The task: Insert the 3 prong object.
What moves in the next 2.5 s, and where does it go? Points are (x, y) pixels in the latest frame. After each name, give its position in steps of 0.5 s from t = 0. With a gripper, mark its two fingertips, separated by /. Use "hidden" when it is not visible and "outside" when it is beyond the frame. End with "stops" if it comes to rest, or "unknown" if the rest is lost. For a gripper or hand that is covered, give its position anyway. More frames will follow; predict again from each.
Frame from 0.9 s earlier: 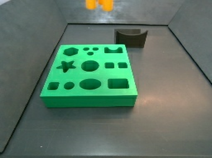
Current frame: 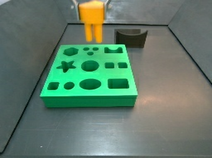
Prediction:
orange three-prong peg: (92, 19) (88, 28) (87, 32) (87, 33) (89, 36) (89, 41)
robot gripper: (79, 20)/(105, 19) (76, 29)/(100, 30) (75, 31)/(98, 34) (76, 31)/(96, 36) (79, 33)/(96, 40) (81, 39)/(96, 47)

